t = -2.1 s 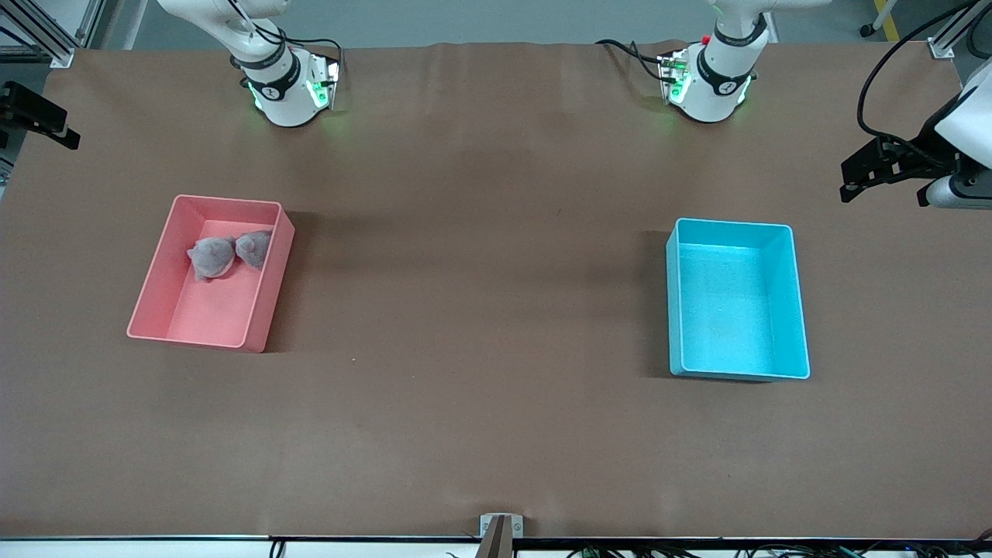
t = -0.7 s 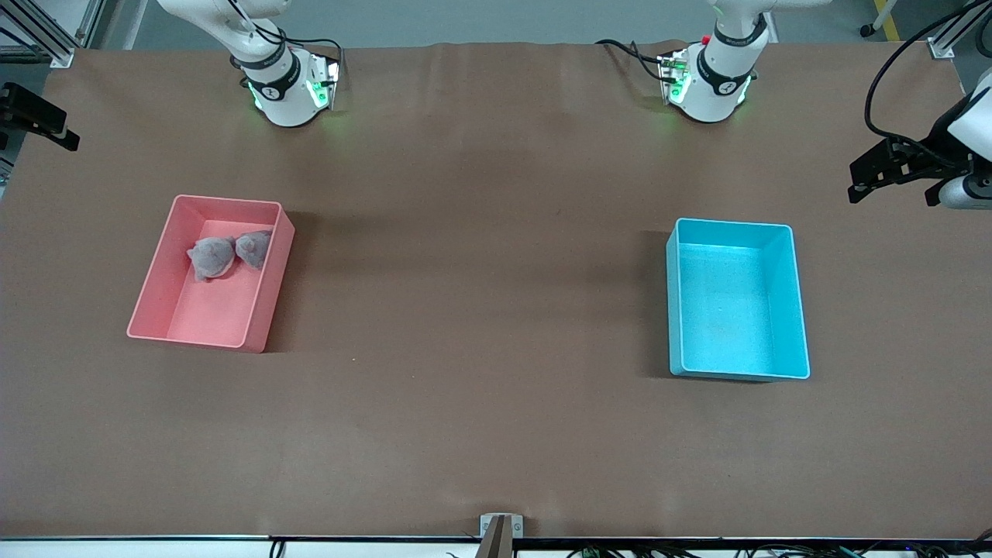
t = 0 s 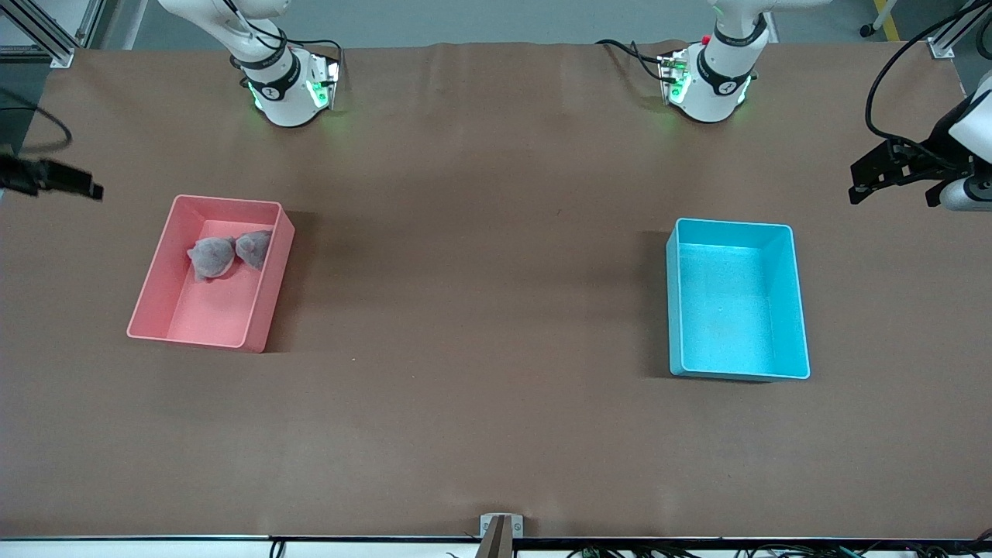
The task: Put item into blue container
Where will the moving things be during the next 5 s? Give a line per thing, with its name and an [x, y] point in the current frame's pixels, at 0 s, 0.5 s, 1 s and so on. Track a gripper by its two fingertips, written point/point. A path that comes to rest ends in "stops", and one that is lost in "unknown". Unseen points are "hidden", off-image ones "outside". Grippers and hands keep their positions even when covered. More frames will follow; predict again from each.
grey plush toy: [211, 257] [211, 257] [211, 257] [211, 257] [208, 257] [196, 257] [235, 265] [375, 274] [475, 288] [482, 294] [481, 296]
robot's left gripper: [854, 199]/[925, 201] [852, 201]/[922, 203] [862, 202]/[931, 202] [862, 202]/[932, 203] [862, 202]/[932, 203] [862, 202]/[931, 203] [862, 202]/[931, 203] [860, 203]/[929, 203] [811, 223]/[871, 226] [692, 263]/[742, 262] [577, 290]/[619, 280]
robot's right gripper: [42, 192]/[101, 195] [110, 247]/[156, 256] [172, 245]/[210, 255] [186, 245]/[221, 257] [207, 246]/[226, 253] [197, 250]/[204, 252] [230, 257]/[238, 262] [378, 264]/[384, 271] [480, 281]/[484, 288] [487, 281]/[498, 301] [440, 278]/[465, 312]

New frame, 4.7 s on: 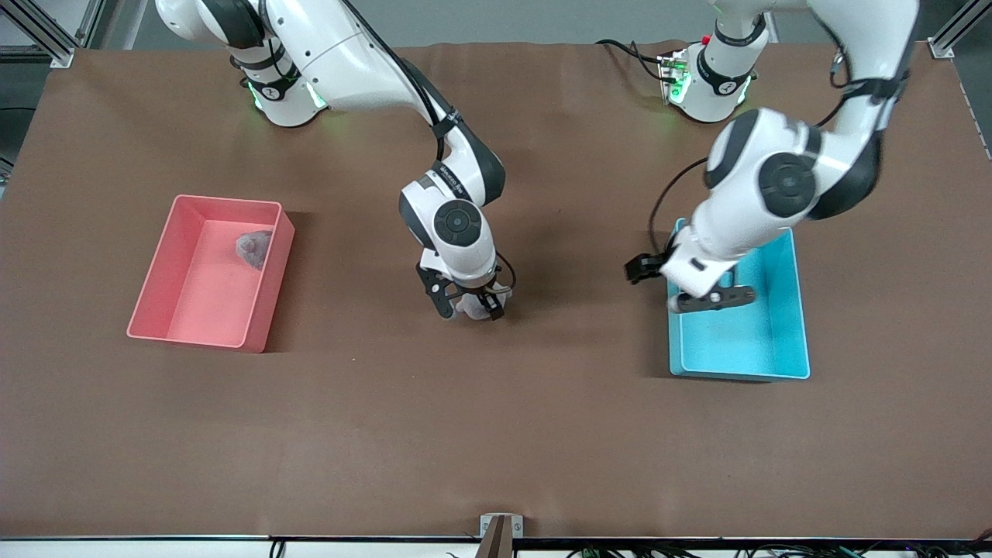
grey plush toy: [481, 296] [481, 296] [481, 296] [481, 296] [482, 300] [524, 325] [684, 312] [742, 291] [741, 303] stops
grey plush toy: [256, 248] hidden [256, 248] [256, 248] [256, 248] [256, 248] [256, 248] [247, 248] [215, 251] [319, 263] [403, 273]
robot's left gripper: [637, 279]/[683, 274] [534, 297]/[574, 282] [478, 312]/[513, 293] [469, 303]/[502, 285] [477, 307]/[494, 299] [518, 331]/[529, 326] [679, 314]/[687, 312] [738, 298]/[748, 296] [736, 309]/[777, 297] [712, 302]/[764, 293] [608, 306]/[656, 294]
robot's right gripper: [475, 279]/[493, 310] [397, 278]/[427, 311] [266, 266]/[301, 292] [210, 244]/[237, 272] [229, 235]/[250, 265] [238, 235]/[259, 265] [246, 239]/[261, 257] [250, 247]/[255, 252] [187, 250]/[194, 255] [282, 259]/[289, 265] [417, 263]/[421, 269]

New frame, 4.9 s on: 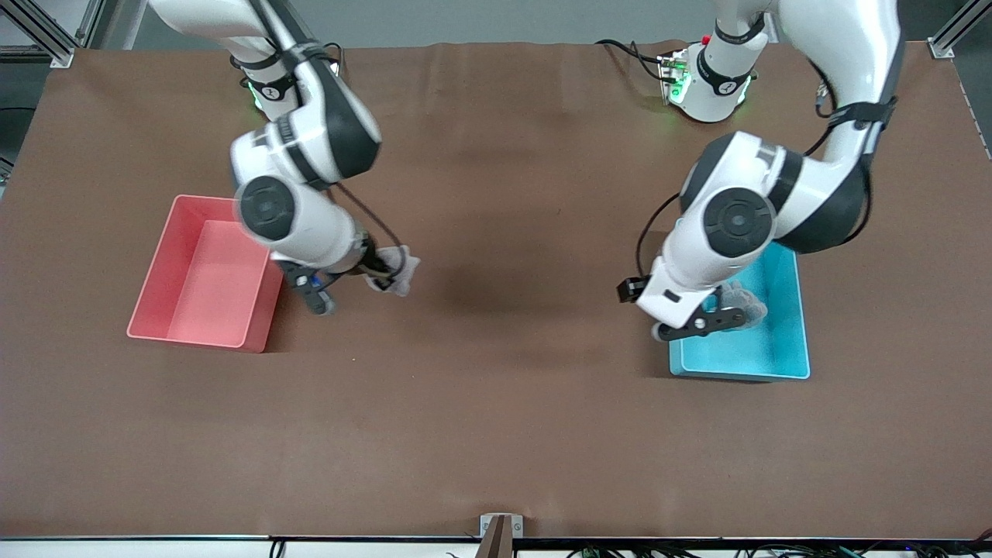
grey plush toy: [392, 271] [428, 278] [465, 286] [477, 289] [473, 290] [471, 294] [471, 301] [528, 313] [632, 300] [693, 291] [724, 286]
robot's left gripper: [631, 298]/[680, 287] [560, 317]/[601, 299] [519, 325]/[551, 299] [491, 312]/[516, 282] [470, 300]/[494, 270] [454, 302]/[476, 274] [462, 304]/[474, 290] [515, 320]/[525, 309] [657, 293]/[669, 287] [725, 277]/[737, 273] [725, 287]/[768, 272]
robot's right gripper: [385, 264]/[389, 269] [458, 270]/[462, 275] [474, 279]/[479, 287] [434, 281]/[457, 311] [314, 280]/[354, 303] [166, 285]/[215, 293] [96, 274]/[147, 281] [77, 268]/[130, 276] [66, 271]/[120, 278] [69, 262]/[124, 268] [64, 247]/[120, 253]

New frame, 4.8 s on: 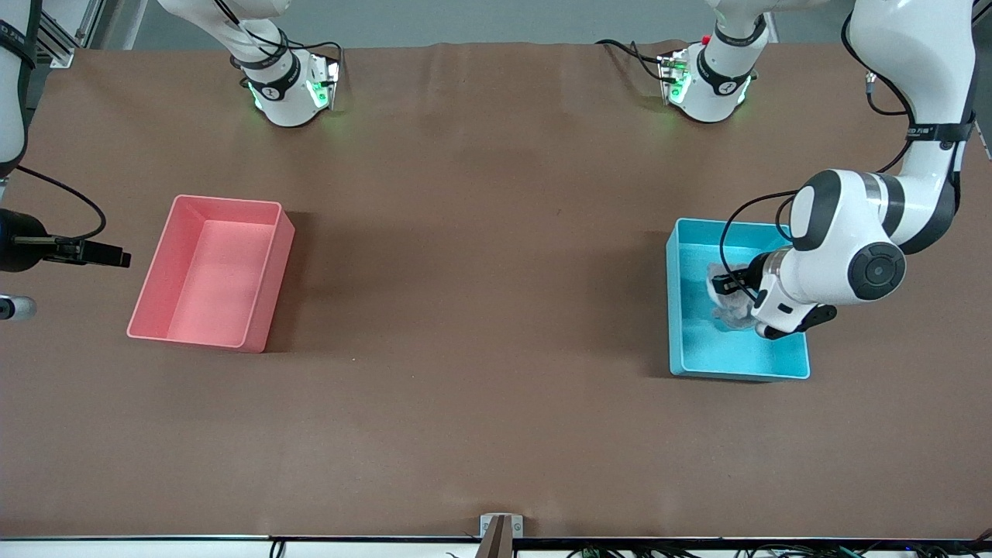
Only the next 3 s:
grey plush toy: [727, 285] [720, 288] [714, 291] stops
robot's left gripper: [719, 281]/[747, 271] [751, 296]/[798, 279] [792, 284]/[848, 267] [822, 200]/[892, 193] [804, 146]/[873, 142] [828, 147]/[895, 142] [827, 151]/[894, 147]
robot's right gripper: [71, 254]/[126, 260] [50, 226]/[108, 232] [23, 176]/[85, 180] [5, 144]/[70, 147] [1, 141]/[69, 139] [5, 140]/[73, 138] [9, 139]/[77, 136]

